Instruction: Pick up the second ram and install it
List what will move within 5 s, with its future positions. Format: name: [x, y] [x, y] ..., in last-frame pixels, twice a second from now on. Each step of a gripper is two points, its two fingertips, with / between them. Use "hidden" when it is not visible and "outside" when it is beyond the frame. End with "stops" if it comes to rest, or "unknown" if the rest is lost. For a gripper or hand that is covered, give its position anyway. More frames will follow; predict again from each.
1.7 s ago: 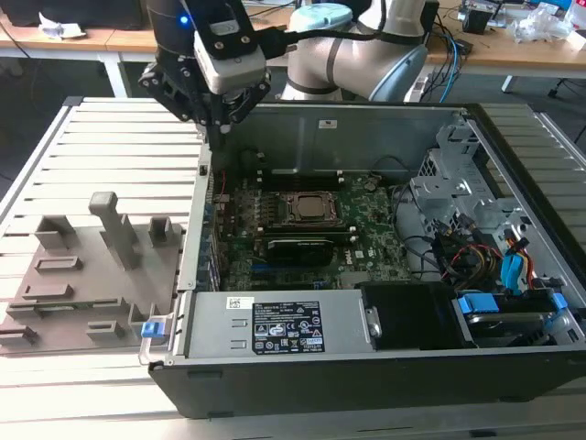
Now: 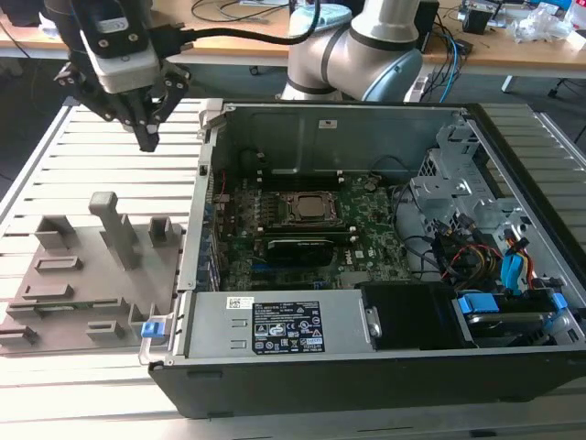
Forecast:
gripper: [152, 164]/[152, 164] [128, 165]/[127, 165] [95, 165]/[95, 165] [74, 166]/[74, 166] [48, 166]/[48, 166] [32, 167]/[31, 167] [14, 167]/[14, 167] outside outside outside [16, 198]/[15, 197]

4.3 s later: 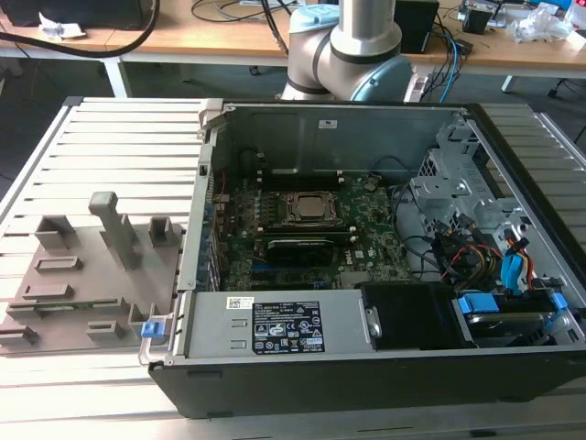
gripper: outside [7, 190]/[7, 190] [23, 205]/[23, 205] [26, 213]/[26, 213] [26, 213]/[26, 213] [26, 213]/[26, 213] [25, 213]/[25, 213] [24, 213]/[23, 213] [22, 213]/[22, 213] stops

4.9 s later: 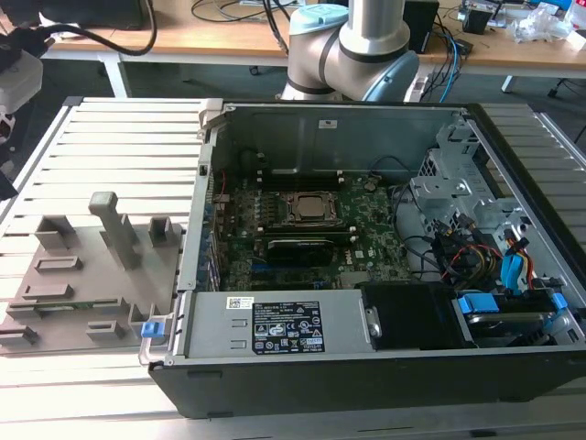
gripper: [19, 214]/[19, 214] [18, 214]/[17, 214] [16, 215]/[16, 215] [15, 215]/[15, 216] [15, 216]/[14, 217] [15, 216]/[14, 217] [21, 207]/[7, 226] [25, 212]/[12, 231] [33, 222]/[20, 241] [35, 225]/[23, 245] [38, 229]/[26, 248]

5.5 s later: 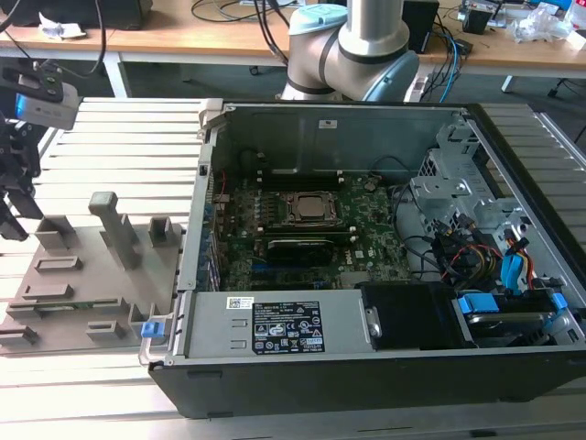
gripper: [40, 233]/[29, 251] [44, 238]/[33, 256] [47, 241]/[36, 260] [50, 245]/[39, 264] [52, 248]/[42, 266] [55, 251]/[44, 270] [58, 256]/[48, 274] [60, 258]/[50, 276] [62, 261]/[53, 279] [63, 271]/[54, 289] [65, 280]/[57, 298]

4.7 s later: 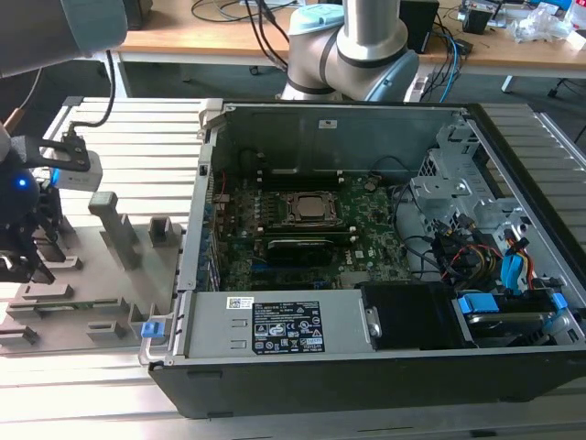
gripper: [63, 274]/[55, 292] [66, 284]/[58, 303] [69, 289]/[61, 307] [72, 293]/[65, 311] [77, 299]/[69, 317] [79, 308]/[72, 326] [78, 313]/[75, 321] [77, 316]/[76, 318] stops

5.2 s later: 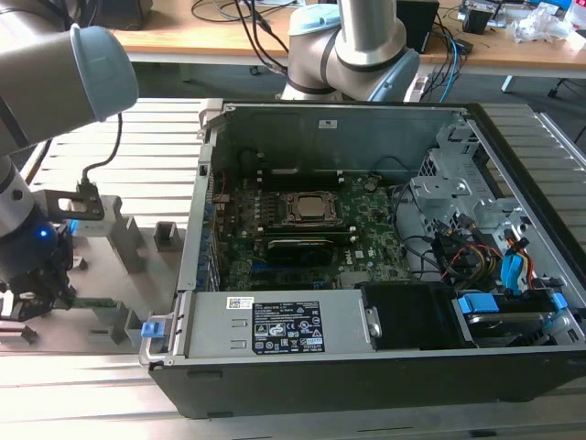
green RAM stick: [62, 302] [61, 301] [60, 300] [59, 299] [55, 293] [53, 291] [52, 290] [51, 288] [49, 285] [47, 282] [45, 279]
gripper: [73, 312]/[72, 314] [72, 310]/[71, 313] [71, 309]/[70, 312] [70, 308]/[69, 310] [66, 304]/[65, 307] [64, 302]/[63, 304] [63, 300]/[62, 303] [62, 299]/[61, 302] [60, 297]/[59, 300] [58, 295]/[57, 297] [55, 292]/[54, 295]

